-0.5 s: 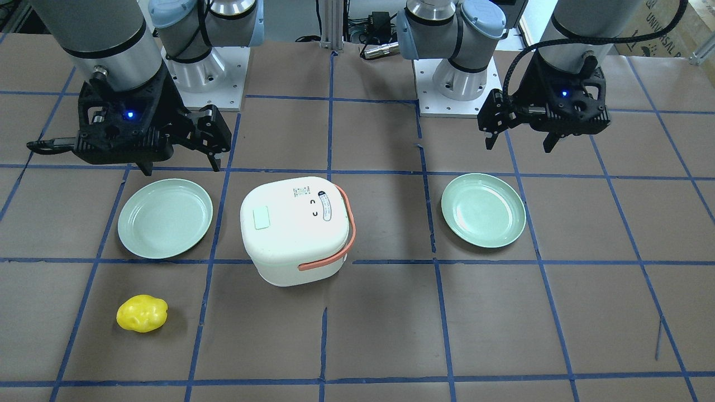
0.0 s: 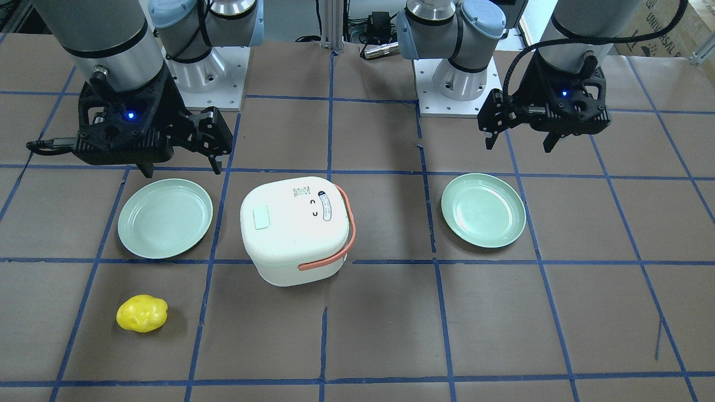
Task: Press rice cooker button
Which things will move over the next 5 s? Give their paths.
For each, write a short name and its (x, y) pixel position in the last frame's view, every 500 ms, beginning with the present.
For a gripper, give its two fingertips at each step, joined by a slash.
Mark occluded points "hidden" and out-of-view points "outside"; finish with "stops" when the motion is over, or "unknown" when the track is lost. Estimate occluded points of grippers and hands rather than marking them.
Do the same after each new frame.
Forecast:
white rice cooker lid: (295, 218) (295, 218) (295, 218) (295, 218) (295, 218) (295, 218) (295, 218) (295, 218) (295, 217) (296, 215) (320, 196)
robot's right gripper: (217, 171)/(154, 173) (225, 180)/(167, 178) (255, 208)/(228, 209) (250, 217)/(250, 217) (252, 218)/(252, 218) (254, 221)/(253, 221) (254, 223)/(254, 223) (255, 223)/(253, 223) (256, 223)/(254, 223) (255, 220)/(251, 220) (215, 199)/(186, 200)

